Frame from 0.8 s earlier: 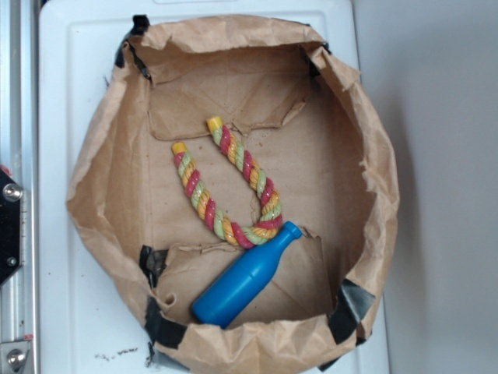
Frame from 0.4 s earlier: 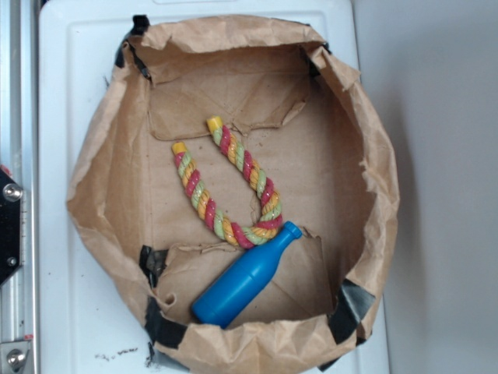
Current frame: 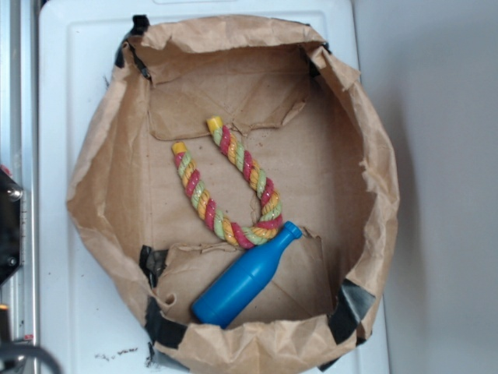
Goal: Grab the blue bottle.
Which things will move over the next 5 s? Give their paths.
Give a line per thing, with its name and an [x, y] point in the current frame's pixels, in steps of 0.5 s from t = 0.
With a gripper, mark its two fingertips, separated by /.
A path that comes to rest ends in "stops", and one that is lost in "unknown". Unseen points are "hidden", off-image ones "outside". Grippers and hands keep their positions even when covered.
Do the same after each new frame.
blue plastic bottle: [244, 277] [244, 277] [244, 277] [244, 277] [244, 277] [244, 277] [244, 277] [246, 279] [251, 283] [257, 240] [237, 178]
black robot gripper: outside [128, 129]/[214, 160] [156, 143]/[231, 181] [175, 181]/[242, 223] [177, 191]/[243, 234] [193, 214]/[254, 258] [209, 240]/[264, 284] [223, 256]/[265, 296] [238, 268]/[262, 299] [241, 225]/[269, 257] [219, 162]/[252, 196]

